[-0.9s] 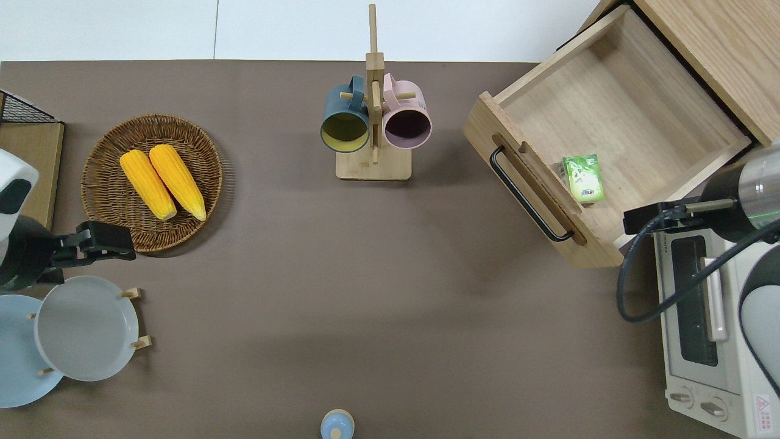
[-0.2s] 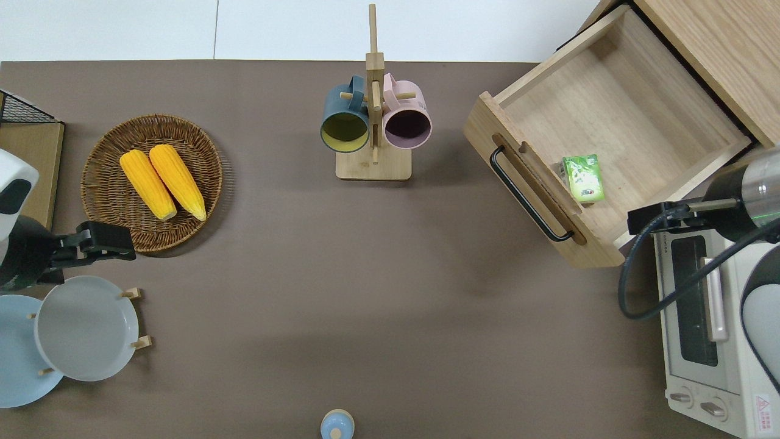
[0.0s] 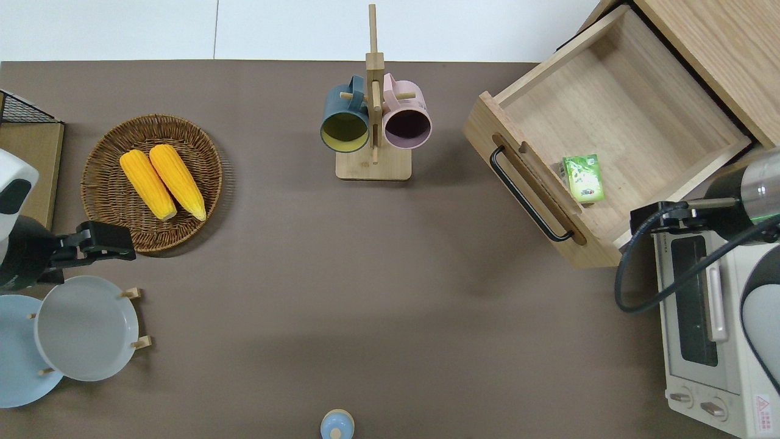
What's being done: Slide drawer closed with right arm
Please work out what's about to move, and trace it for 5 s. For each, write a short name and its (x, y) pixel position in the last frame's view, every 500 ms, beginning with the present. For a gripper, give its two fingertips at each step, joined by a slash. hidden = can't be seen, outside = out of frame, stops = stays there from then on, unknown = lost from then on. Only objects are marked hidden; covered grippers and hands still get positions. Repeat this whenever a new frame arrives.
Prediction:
wooden drawer with black handle: (606, 137) (606, 137) (606, 137) (606, 137) (606, 137) (606, 137) (606, 137) (615, 130) (638, 113) (669, 89) (700, 67)
small green packet: (583, 178) (583, 178) (583, 178) (583, 178) (583, 178) (583, 178) (583, 178) (592, 171) (613, 155) (643, 132) (673, 112)
robot's right gripper: (695, 226)/(638, 228) (647, 256)/(634, 253) (597, 280)/(590, 277) (540, 286)/(535, 282) (511, 272)/(510, 271) (512, 253)/(511, 252) (507, 238)/(507, 237) (514, 223)/(514, 222) (536, 203)/(535, 203) (572, 186)/(571, 186) (601, 158)/(600, 158)

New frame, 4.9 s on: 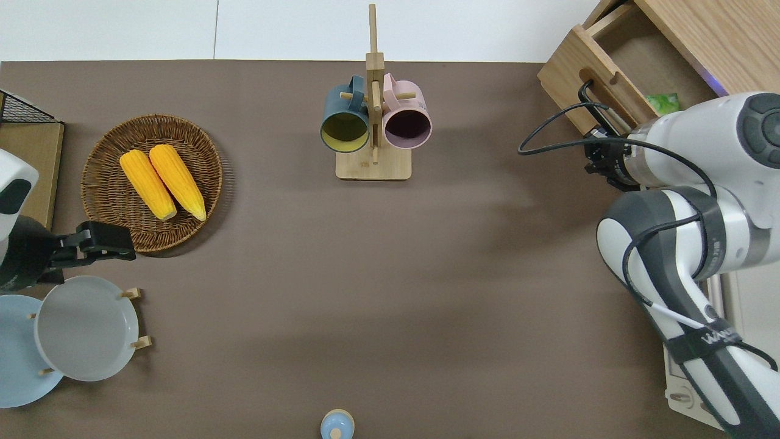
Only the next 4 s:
wooden drawer with black handle: (692, 72) (720, 53) (729, 46) (736, 40) stops
small green packet: (665, 117) (693, 98) hidden hidden hidden hidden hidden hidden hidden
robot's right gripper: (593, 166)/(592, 166) (623, 144)/(623, 144) (641, 136)/(641, 136) (639, 137)/(638, 136) (639, 140)/(637, 137) (633, 184)/(615, 177) (664, 215)/(602, 211) (674, 240)/(610, 242) (671, 240)/(607, 245)

